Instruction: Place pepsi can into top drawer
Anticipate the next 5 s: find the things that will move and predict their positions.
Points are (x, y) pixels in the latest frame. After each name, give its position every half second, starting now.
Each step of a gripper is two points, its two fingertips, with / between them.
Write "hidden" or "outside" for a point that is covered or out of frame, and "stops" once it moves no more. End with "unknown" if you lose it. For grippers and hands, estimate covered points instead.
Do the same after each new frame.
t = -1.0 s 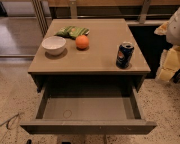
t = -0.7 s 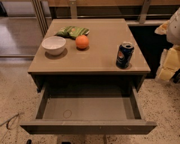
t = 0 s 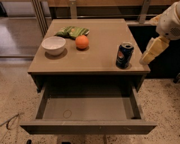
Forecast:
blue Pepsi can: (125, 55) (125, 55) (125, 55) (125, 55) (125, 55) (125, 55) (125, 54) (125, 55) (124, 57) (123, 62) (122, 68)
robot gripper: (142, 63)/(150, 22) (128, 58)/(136, 24) (123, 57)/(132, 25) (126, 60)/(134, 29) (125, 63)/(133, 33) (123, 61)/(129, 38) (121, 56)/(126, 43) (121, 57)/(126, 44) (120, 59)/(125, 45) (120, 65)/(124, 49) (119, 71)/(123, 54)

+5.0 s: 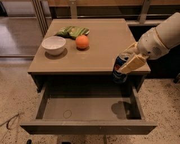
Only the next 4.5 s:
blue Pepsi can: (122, 68) (117, 81) (112, 94) (112, 96) (109, 100) (105, 104) (103, 106) (103, 107) (103, 107) (103, 104)
robot gripper: (119, 71)/(123, 54) (115, 85)/(118, 68) (111, 100)/(112, 82) (110, 101)/(111, 83) (108, 106)/(108, 88) (104, 109)/(103, 92) (103, 111)/(102, 94) (102, 112)/(101, 95) (102, 112)/(101, 95) (102, 109)/(101, 92)

